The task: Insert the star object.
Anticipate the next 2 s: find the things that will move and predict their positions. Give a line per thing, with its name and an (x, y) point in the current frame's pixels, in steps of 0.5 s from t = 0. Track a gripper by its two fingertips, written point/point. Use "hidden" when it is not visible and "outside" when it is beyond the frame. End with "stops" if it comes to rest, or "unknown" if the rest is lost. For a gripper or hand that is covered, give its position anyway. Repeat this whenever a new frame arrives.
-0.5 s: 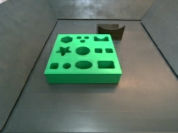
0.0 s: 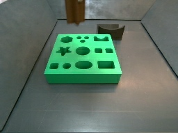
brown star-shaped peg: (75, 6) (63, 23) (62, 39) (59, 42) (57, 46)
green board with shaped holes: (83, 58) (83, 58) (83, 58) (81, 60) (80, 61)
robot gripper: (80, 2)/(66, 0) (65, 25)/(53, 20) (64, 41)/(53, 36) (61, 45)/(50, 40) (59, 49)/(48, 44)

